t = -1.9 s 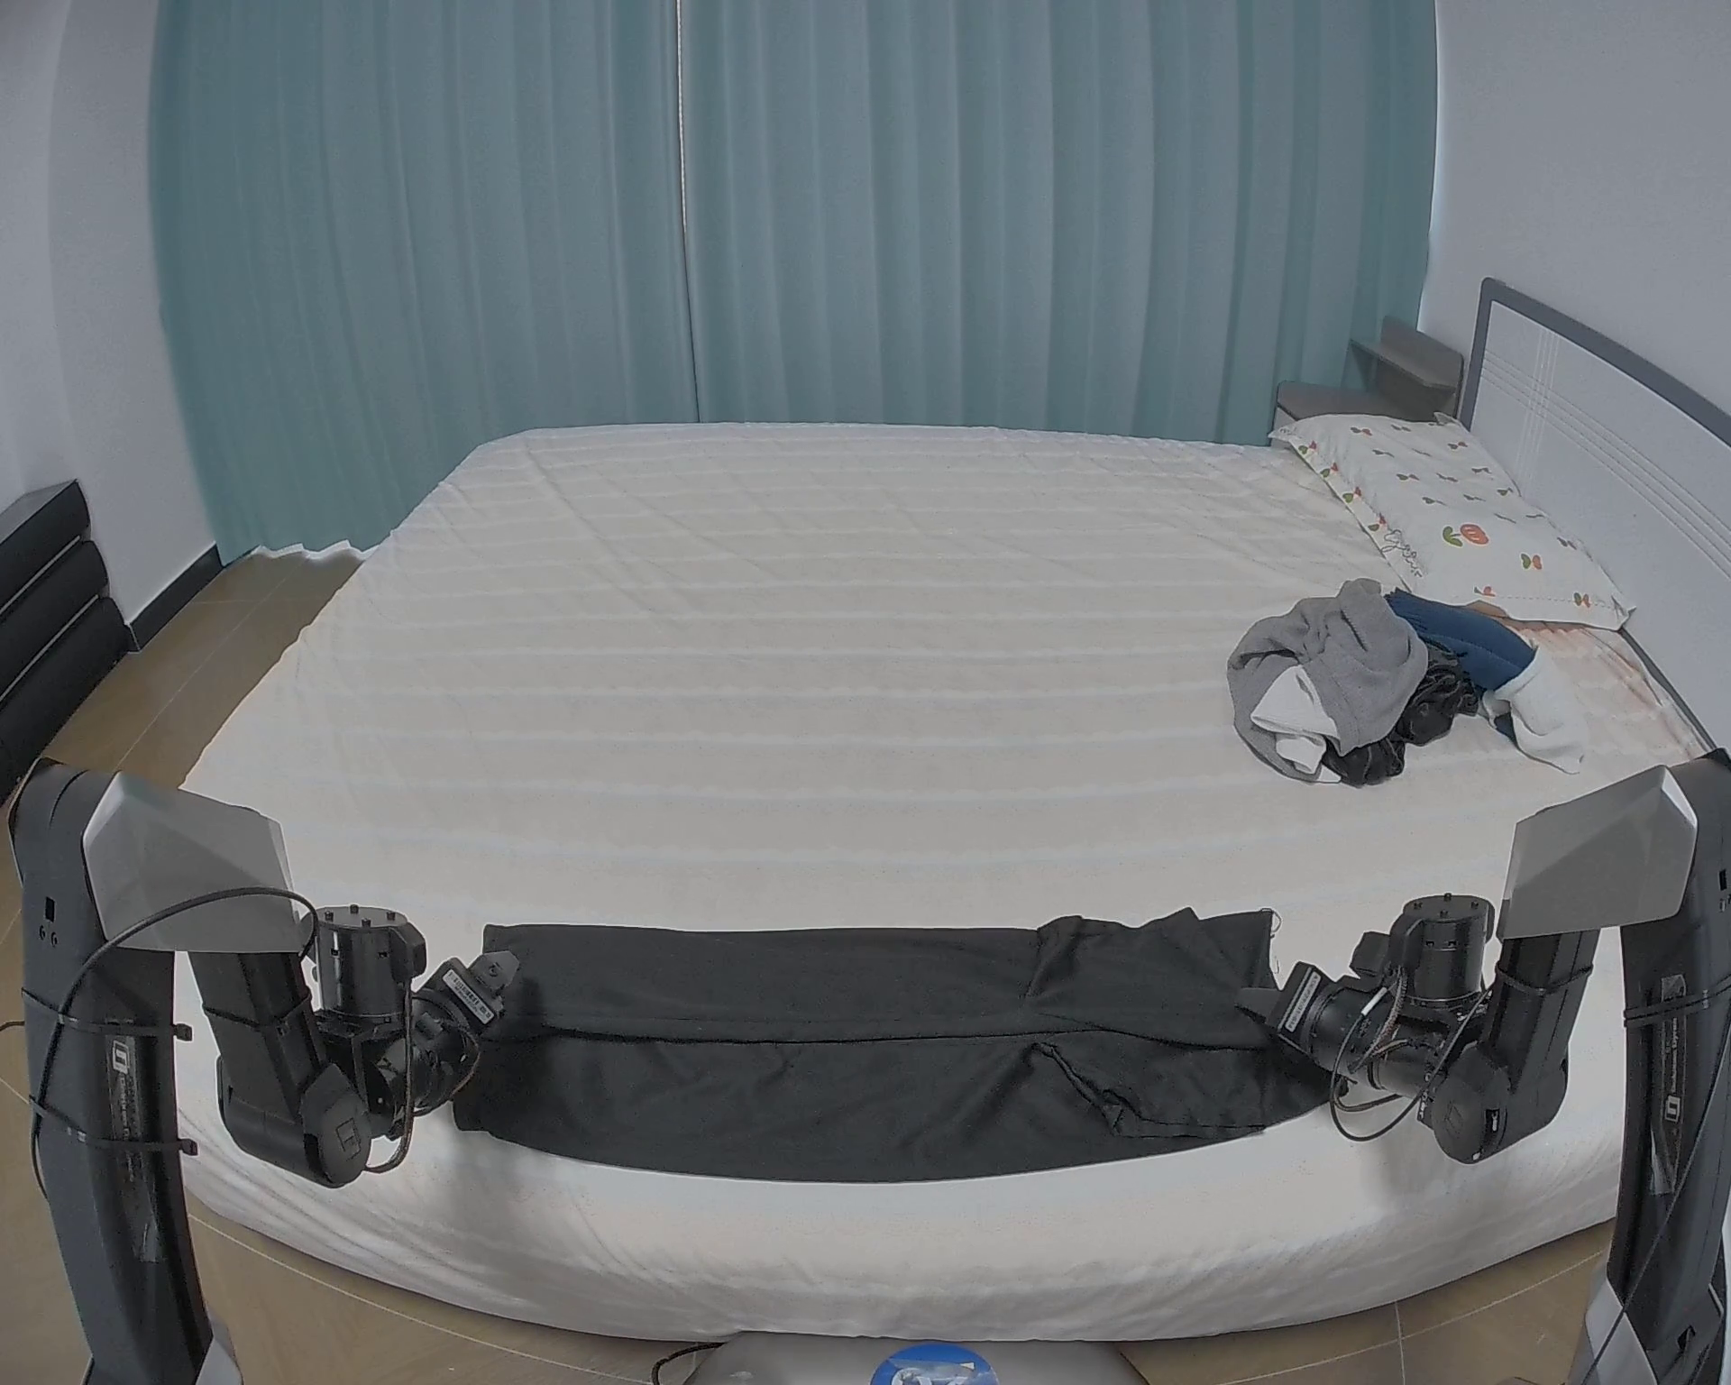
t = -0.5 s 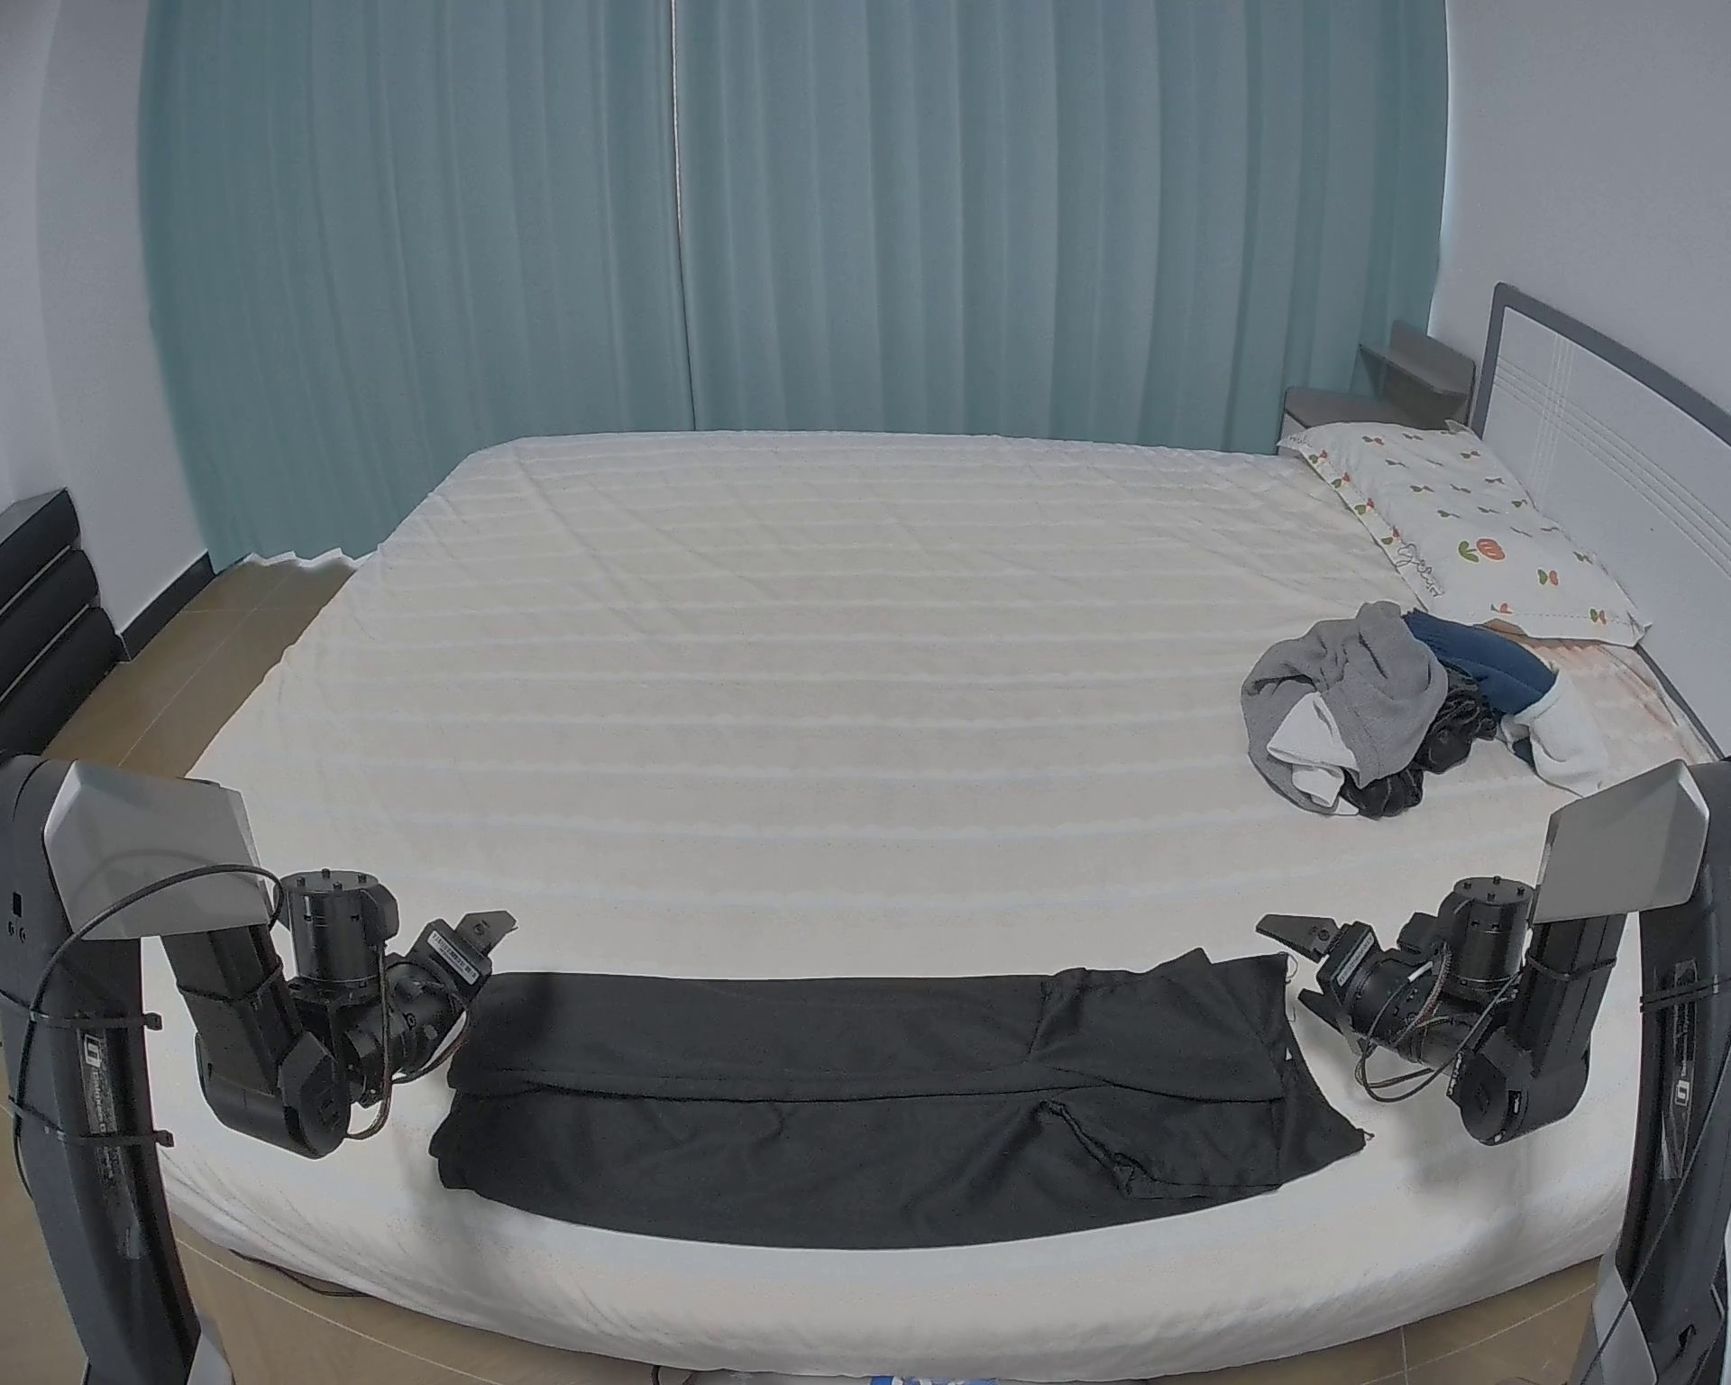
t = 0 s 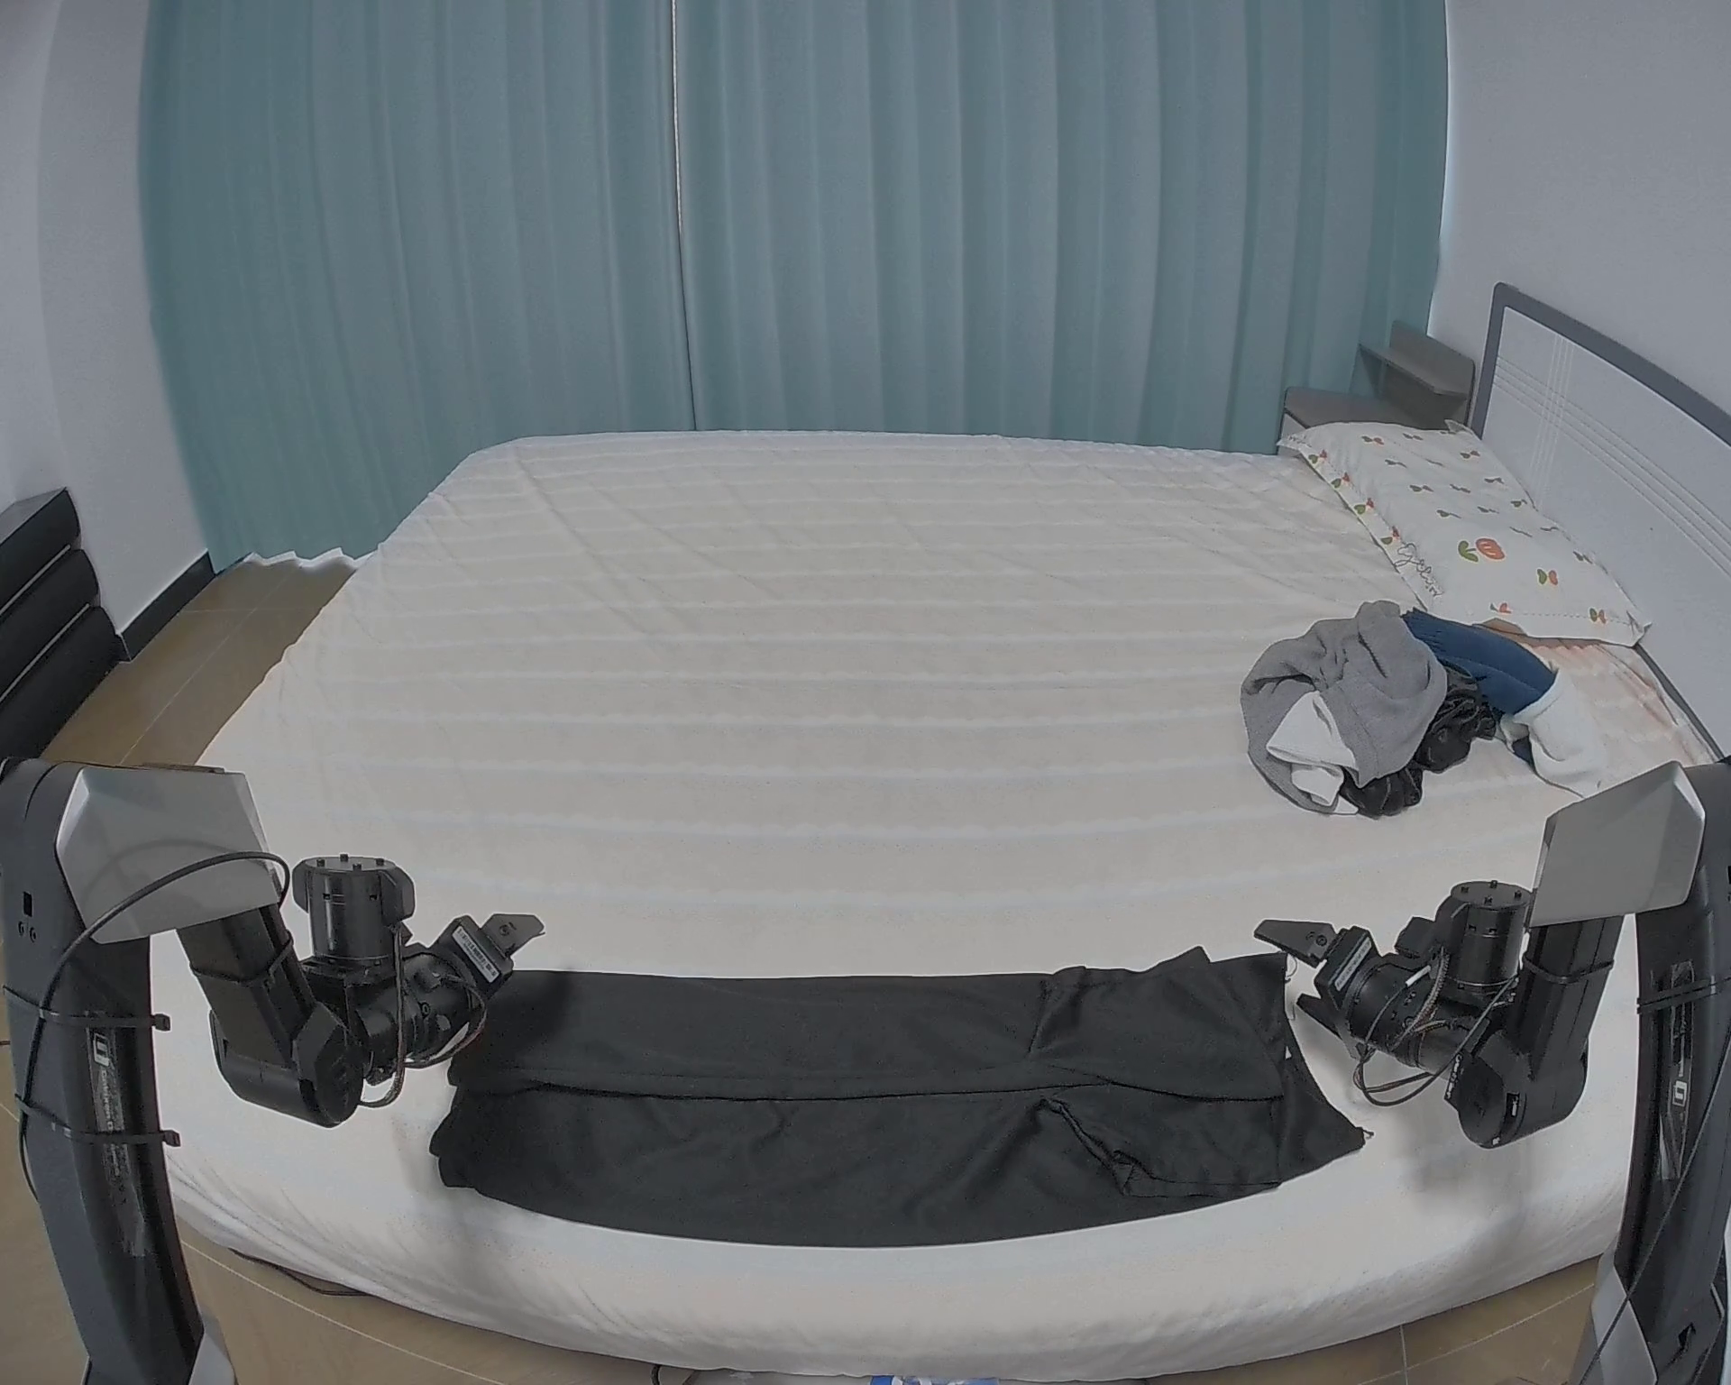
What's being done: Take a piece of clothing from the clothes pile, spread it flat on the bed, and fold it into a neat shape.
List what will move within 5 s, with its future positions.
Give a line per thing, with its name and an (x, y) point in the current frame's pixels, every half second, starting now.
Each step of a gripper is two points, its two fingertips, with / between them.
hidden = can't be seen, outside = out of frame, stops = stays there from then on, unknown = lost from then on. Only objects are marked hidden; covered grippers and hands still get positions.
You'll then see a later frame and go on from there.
black trousers: (893, 1101) (893, 1099) (893, 1098) (893, 1098) (893, 1098) (895, 1078) (898, 1058) stops
robot's left gripper: (468, 996)/(535, 923) (476, 1006)/(526, 956) (494, 974)/(498, 970) (488, 976)/(495, 969) (456, 1013)/(515, 935) (451, 1012)/(509, 934) (468, 1018)/(539, 957) (477, 1027)/(557, 975) (476, 1030)/(557, 983) (509, 1026)/(537, 1011) (489, 998)/(495, 994)
robot's right gripper: (1267, 918)/(1306, 988) (1261, 919)/(1301, 988) (1279, 951)/(1282, 954) (1286, 941)/(1293, 952) (1300, 888)/(1326, 967) stops

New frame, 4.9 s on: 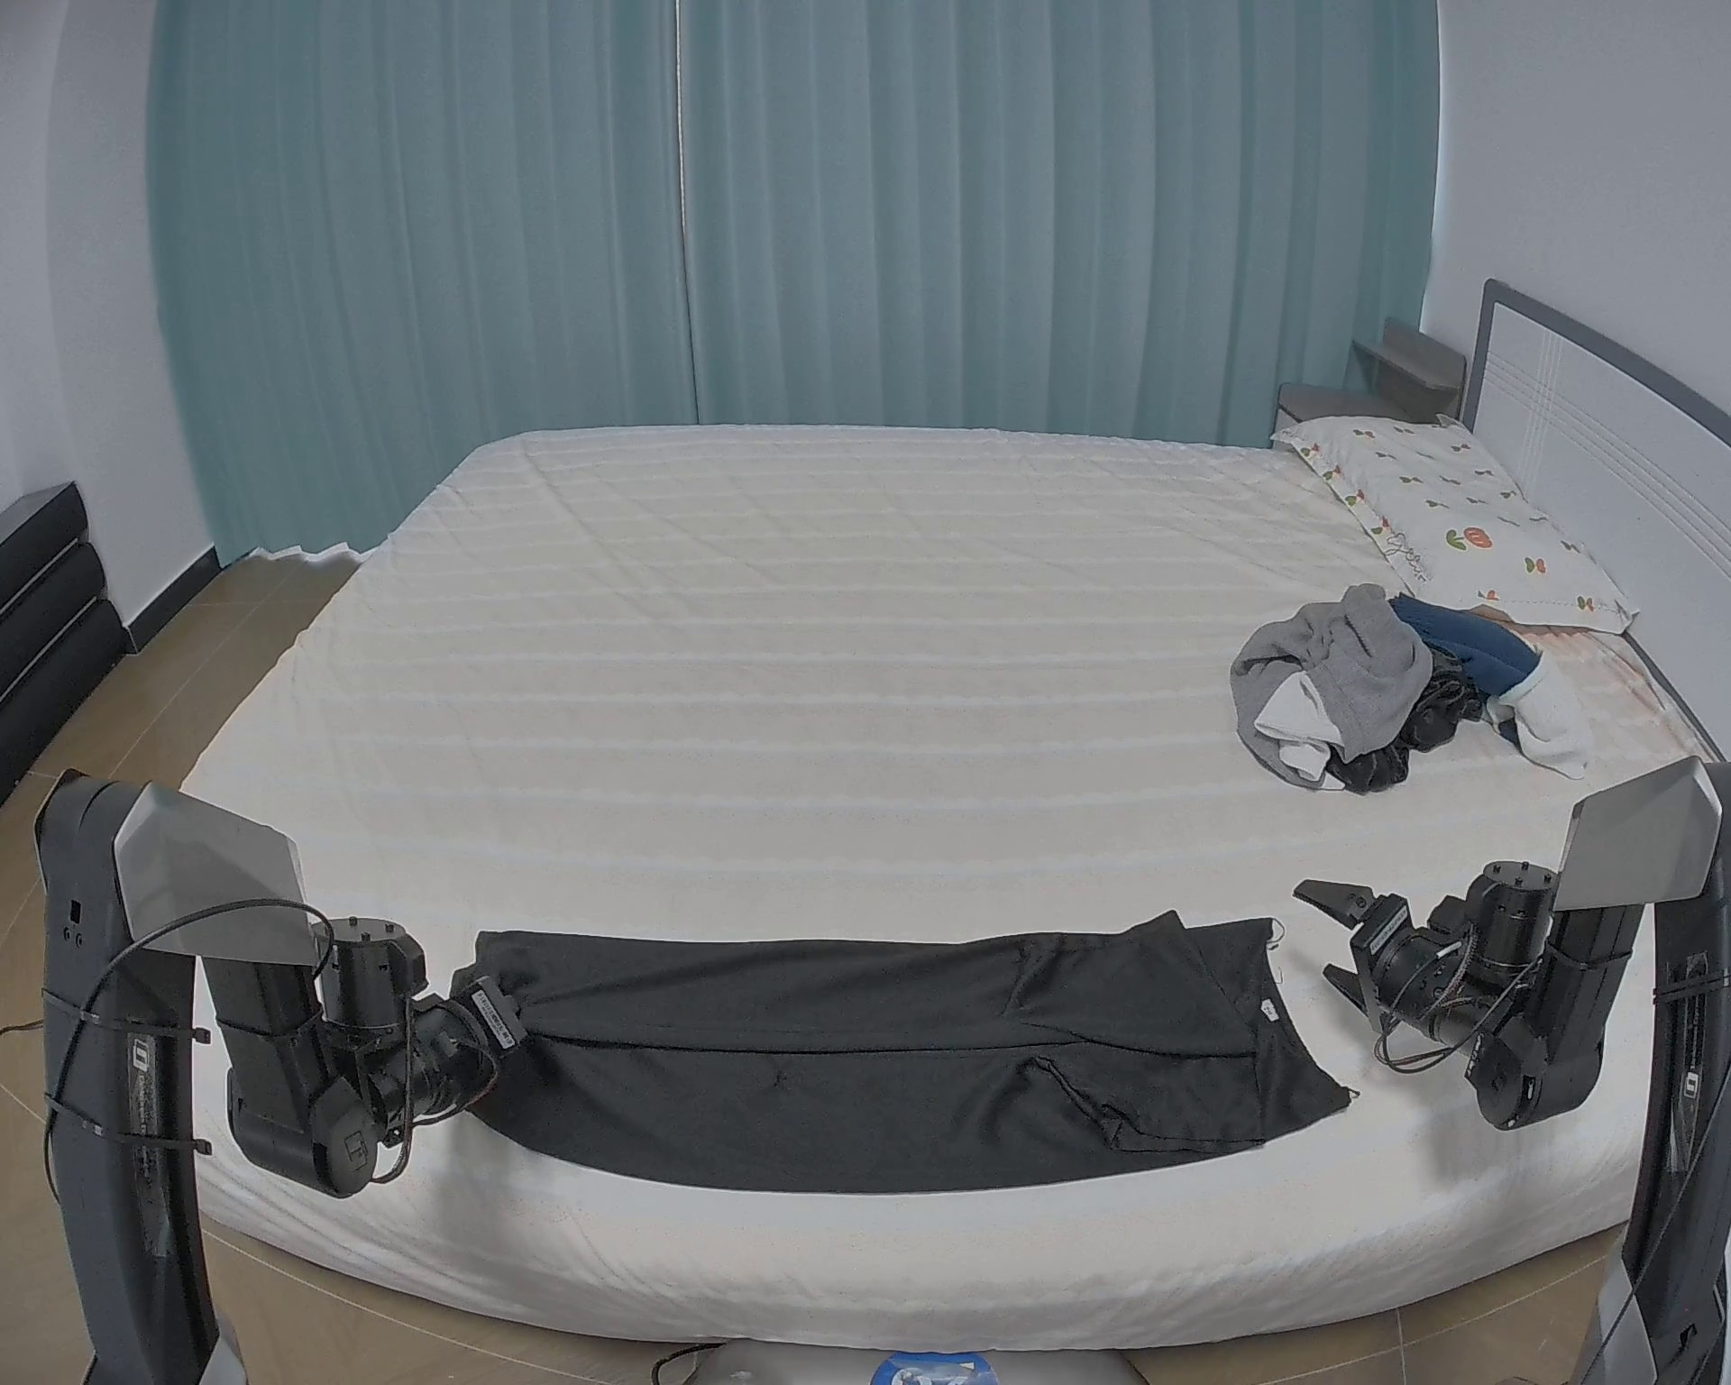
black trousers: (895, 1058) (860, 1055) (837, 1053) (833, 1016) (818, 1007) (800, 1008) (782, 1009) (757, 1017) (732, 1025) stops
robot's left gripper: (501, 1005)/(508, 1001) (441, 976)/(447, 971) (412, 964)/(419, 959) (415, 953)/(421, 948) (480, 928)/(486, 923) (556, 954)/(564, 949) (699, 922)/(709, 918) (828, 920)/(839, 917) (797, 955)/(920, 914) (693, 986)/(810, 924) (566, 998)/(628, 896)

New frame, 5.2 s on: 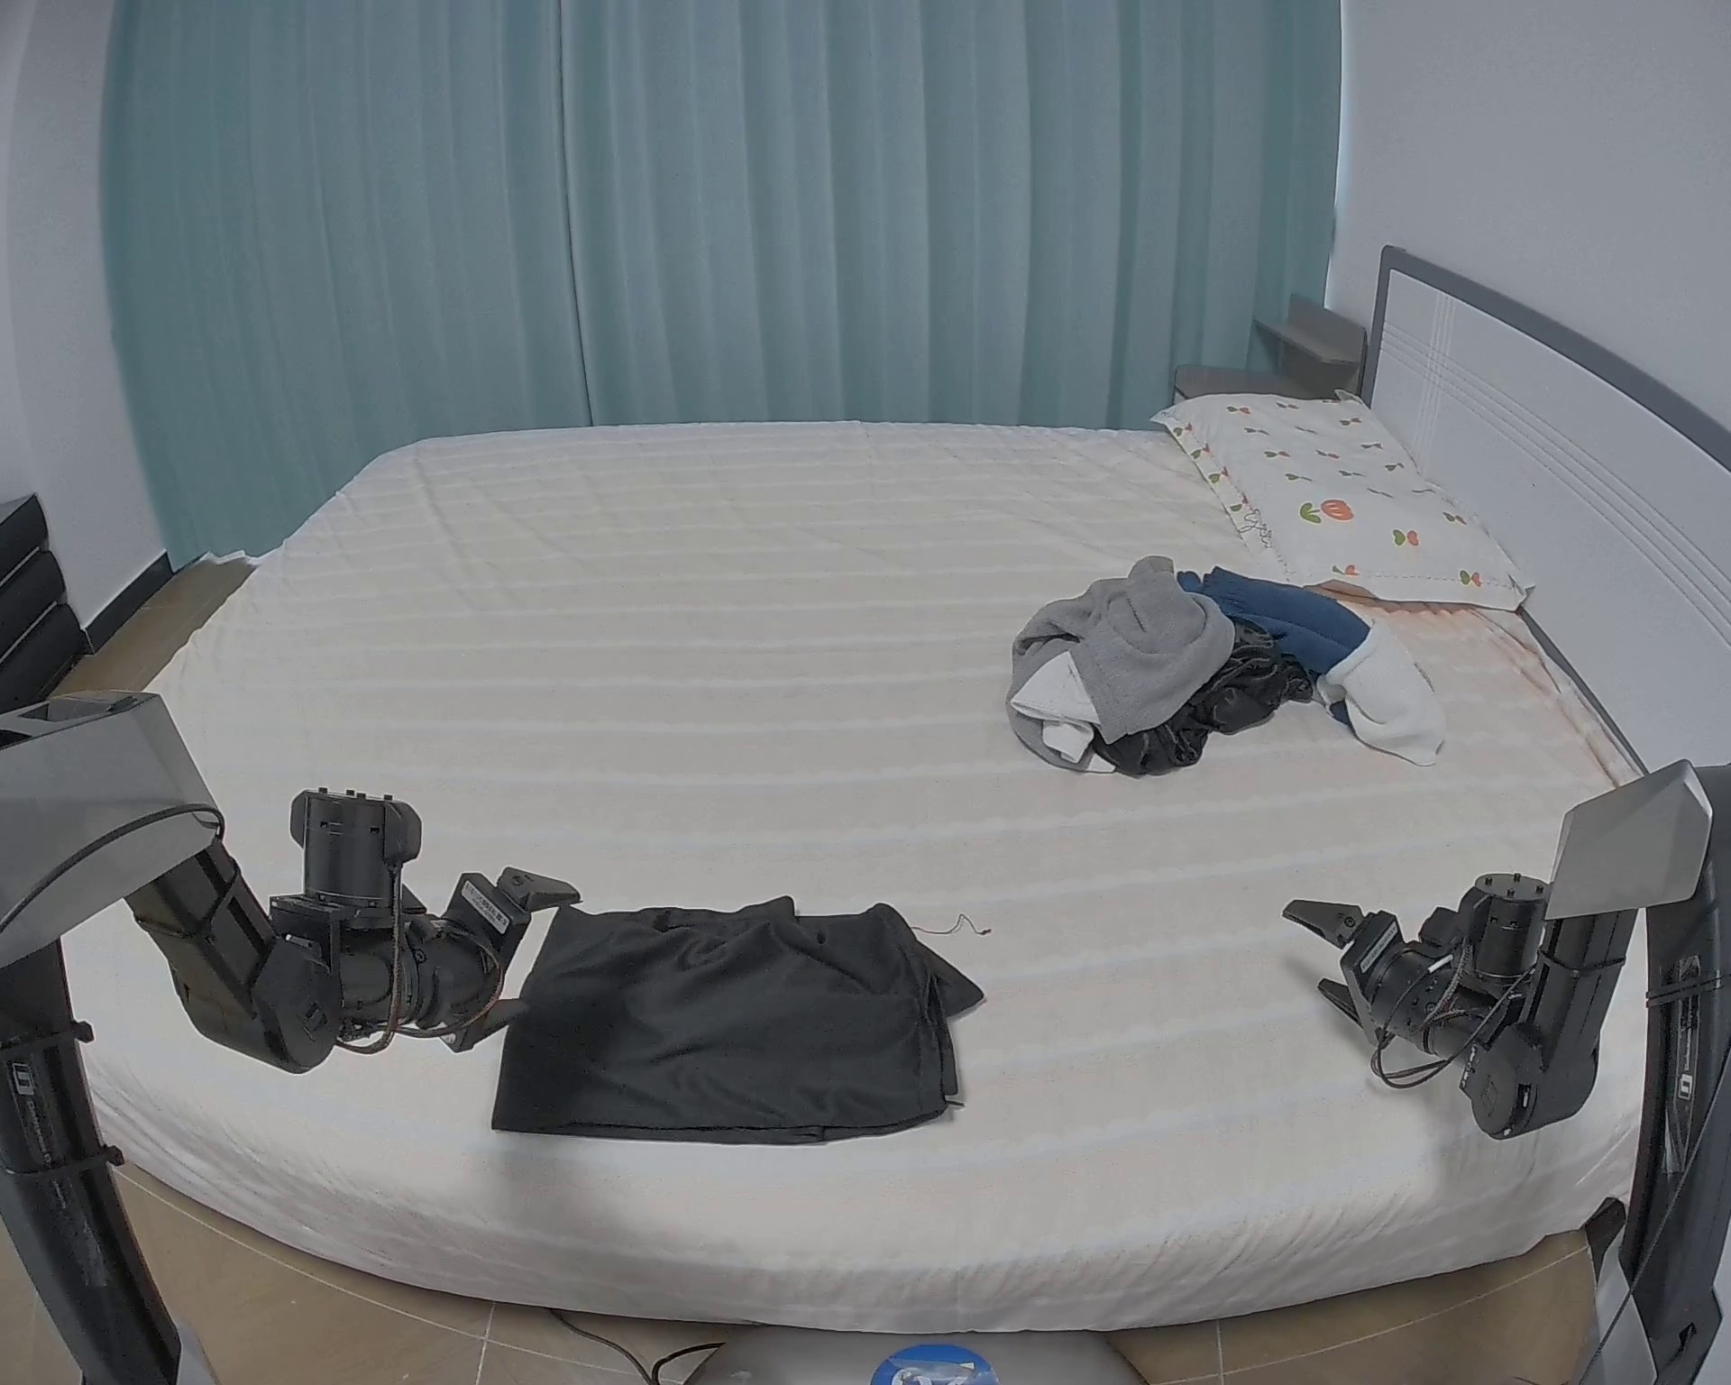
black trousers: (736, 1025) (857, 1025) (979, 1025) (1078, 1027) (1093, 1054) (1091, 1083) (1069, 1086) (1060, 1088) (1066, 1086) stops
robot's left gripper: (527, 1001)/(579, 896) (526, 1008)/(576, 906) (526, 1012)/(576, 910) (524, 1010)/(576, 909) (527, 1019)/(586, 925) stops
robot's right gripper: (1296, 899)/(1327, 973) (1290, 905)/(1324, 977) (1267, 897)/(1302, 968) (1215, 877)/(1256, 941) (1254, 859)/(1294, 925) (1237, 899)/(1281, 961) (1225, 918)/(1270, 980) (1219, 962)/(1228, 974) (1267, 952)/(1269, 956) (1275, 941)/(1295, 971) (1277, 952)/(1318, 1012)

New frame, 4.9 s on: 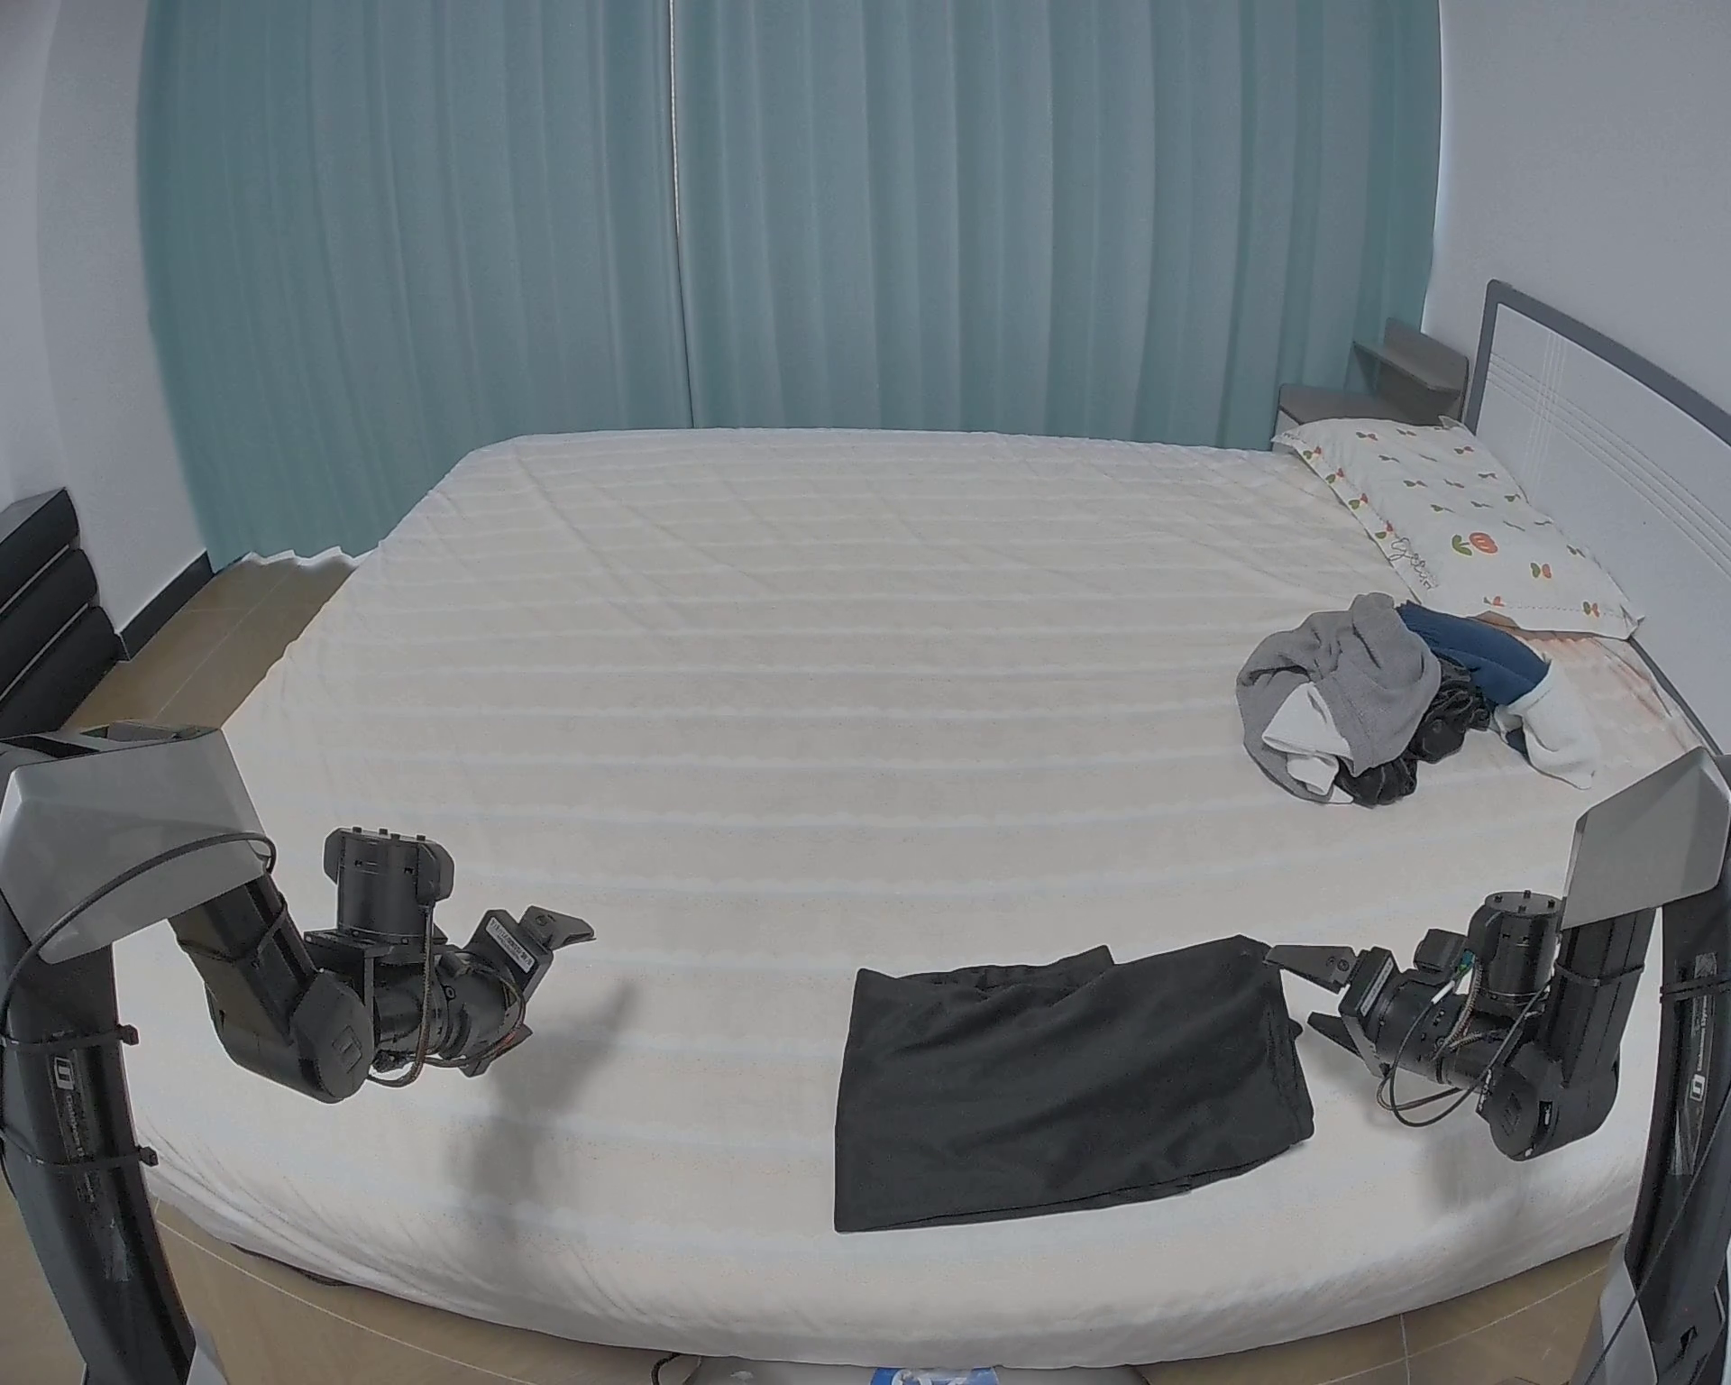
black trousers: (1068, 1085) (1062, 1034) (1058, 1004) (1059, 1004) (1060, 1004) (1063, 1014) (1066, 1028) stops
robot's right gripper: (1278, 942)/(1316, 1005) (1262, 984)/(1311, 1032) (1267, 1017)/(1277, 1026) (1287, 1043)/(1290, 1045) (1289, 1061)/(1299, 1067) (1273, 1001)/(1326, 1041) (1262, 926)/(1308, 976) (1230, 899)/(1275, 953) (1260, 920)/(1262, 924) (1269, 912)/(1271, 915) (1302, 849)/(1323, 932)

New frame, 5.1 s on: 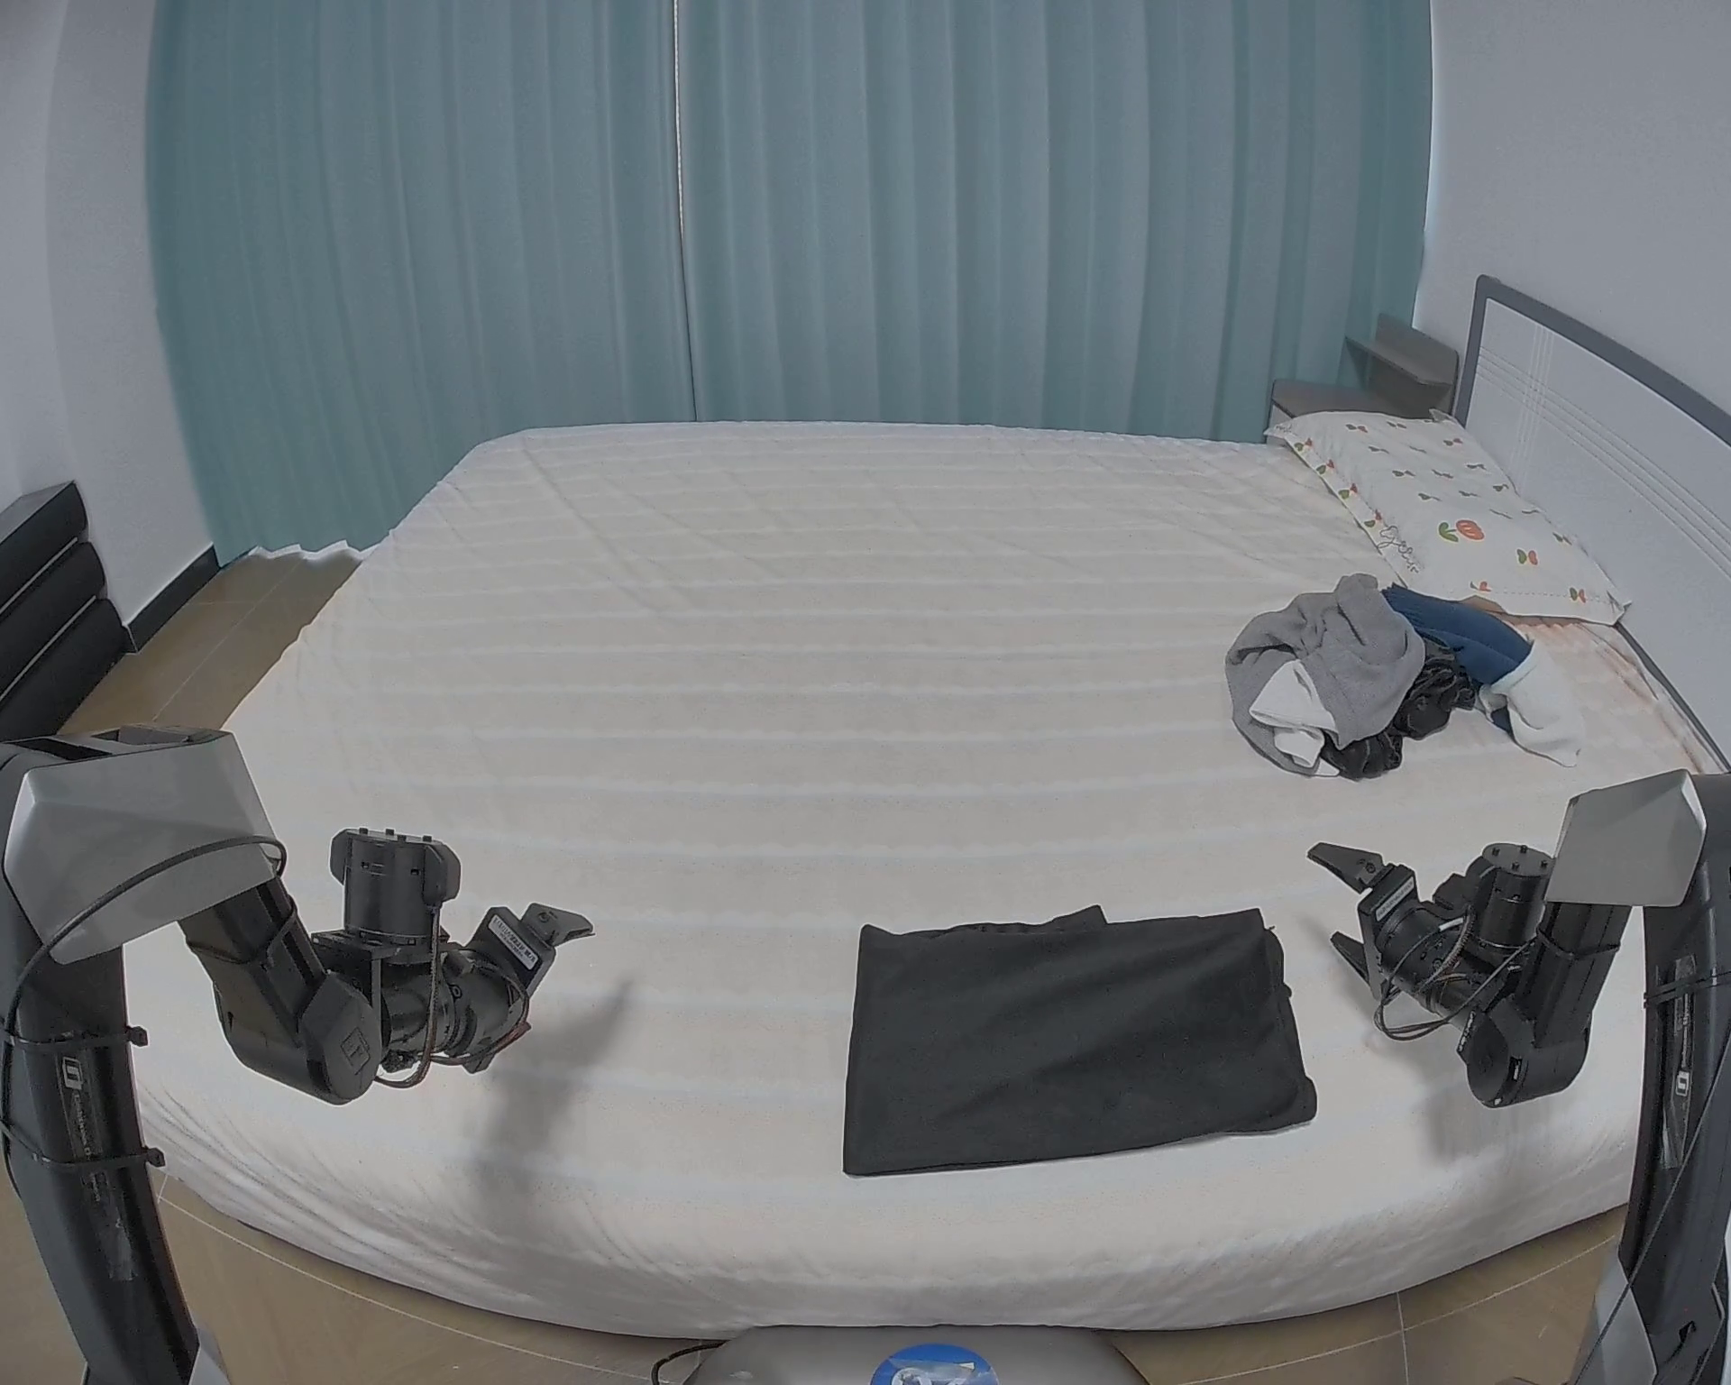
black trousers: (1074, 1039) (1066, 985) (1041, 985) (930, 987) (849, 995) (847, 1004) (847, 1004) (846, 1004) (843, 1004) (838, 1004) (825, 1006)
robot's left gripper: (527, 1019)/(588, 927) (539, 994)/(597, 900) (573, 985)/(633, 892) (576, 984)/(636, 891) (590, 958)/(651, 867) (596, 966)/(675, 898) (616, 989)/(699, 927) (627, 986)/(692, 939) (651, 969)/(658, 965) (642, 971)/(649, 965) (623, 963)/(629, 957)
robot's right gripper: (1316, 844)/(1336, 927) (1321, 840)/(1340, 923) (1319, 840)/(1339, 924) (1318, 843)/(1338, 926) (1315, 848)/(1336, 931) (1313, 852)/(1335, 934) (1313, 856)/(1335, 938) (1313, 856)/(1335, 937) (1310, 859)/(1336, 939) (1302, 875)/(1332, 950) (1300, 878)/(1332, 953)

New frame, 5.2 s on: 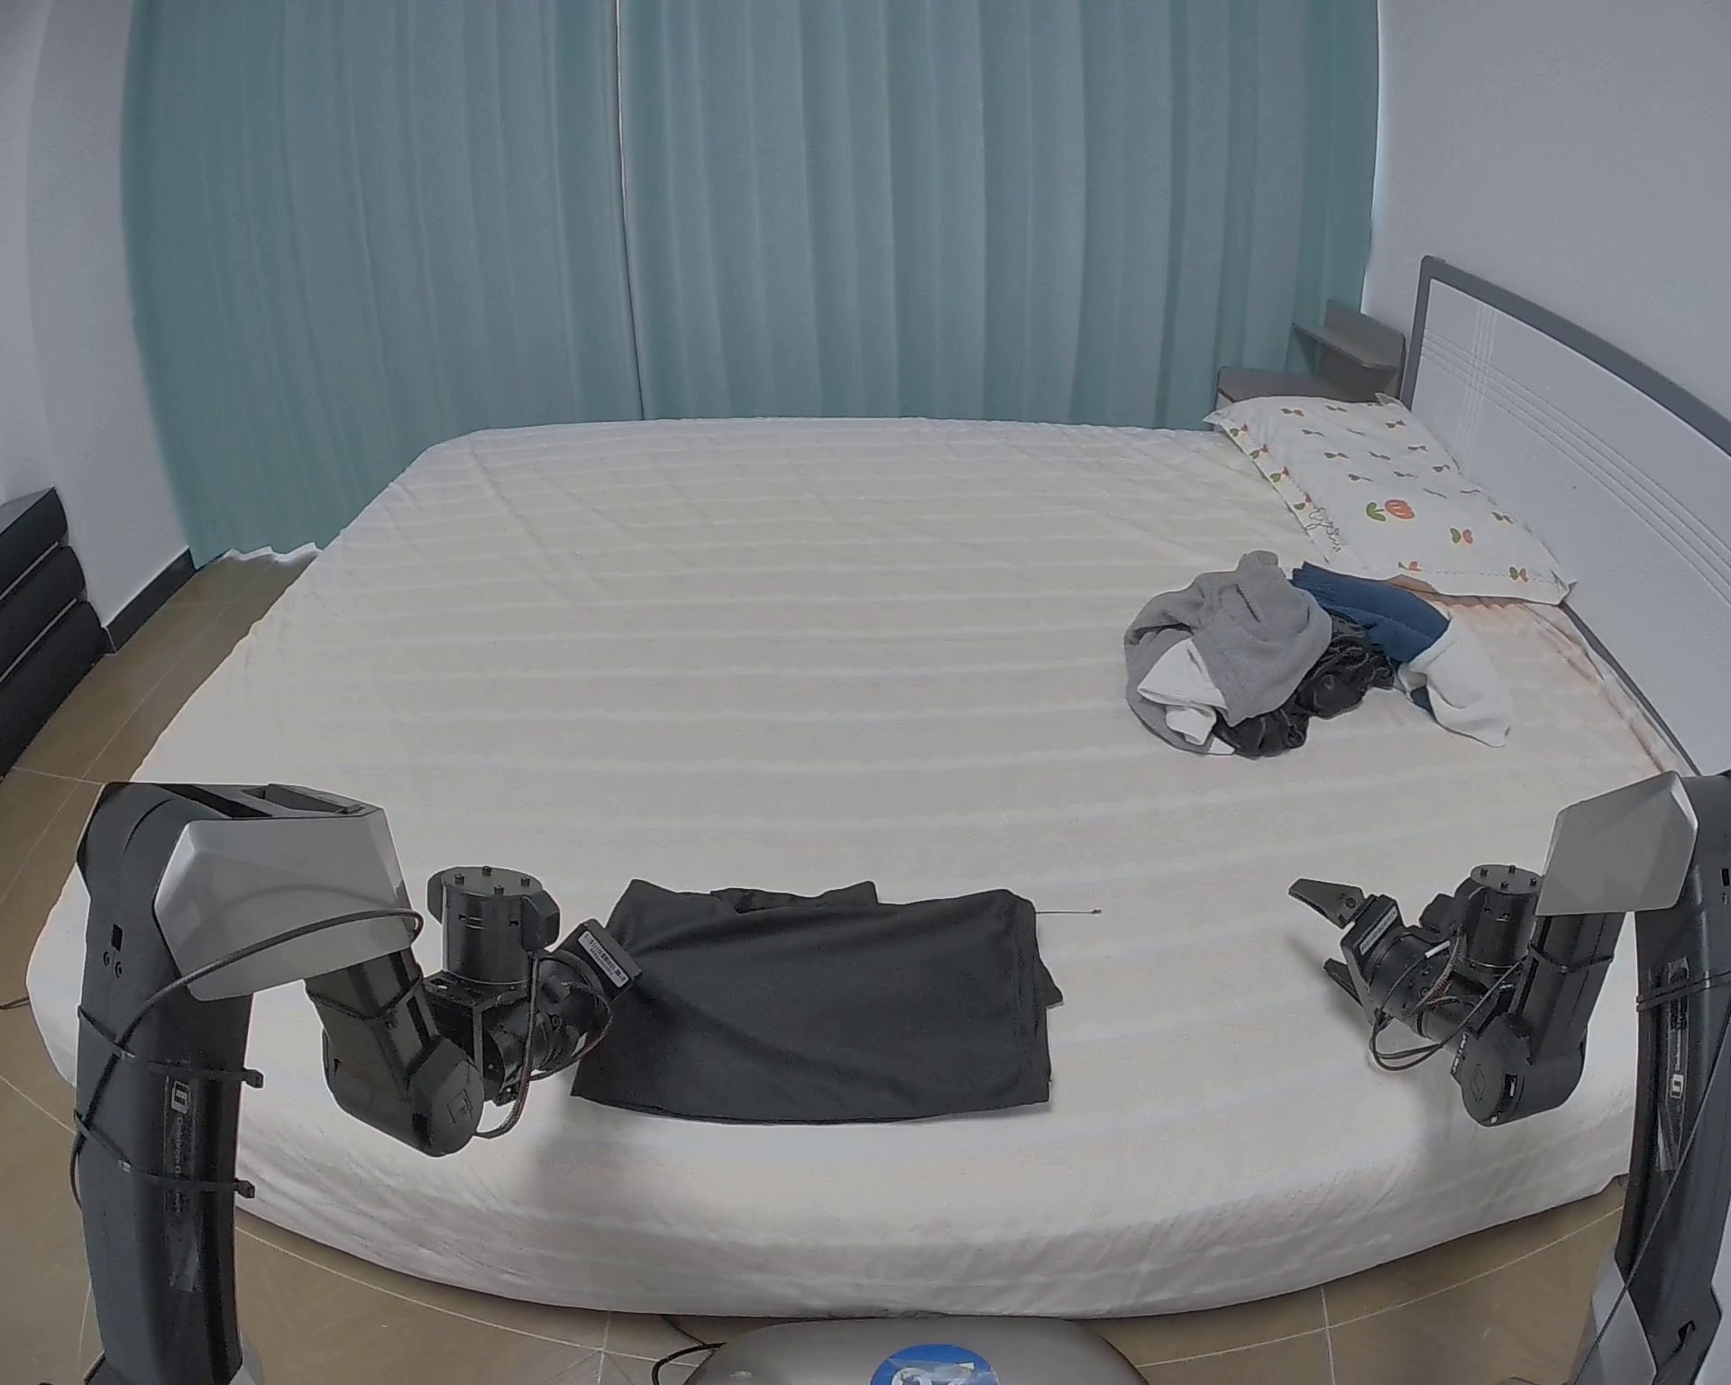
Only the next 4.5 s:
robot's left gripper: (613, 959)/(619, 954) (591, 952)/(597, 947) (587, 950)/(593, 944) (591, 958)/(597, 952) (557, 993)/(627, 916) (523, 979)/(587, 896) (472, 885)/(537, 795) (373, 765)/(461, 678) (168, 802)/(270, 760) (60, 1024)/(165, 1069)
robot's right gripper: (1300, 879)/(1332, 953) (1300, 881)/(1332, 955) (1300, 880)/(1332, 955) (1299, 881)/(1331, 955) (1300, 880)/(1331, 955) (1290, 896)/(1327, 967) (1305, 907)/(1351, 975) (1395, 833)/(1471, 863) (1540, 919)/(1620, 901) (1595, 1155)/(1686, 1098)

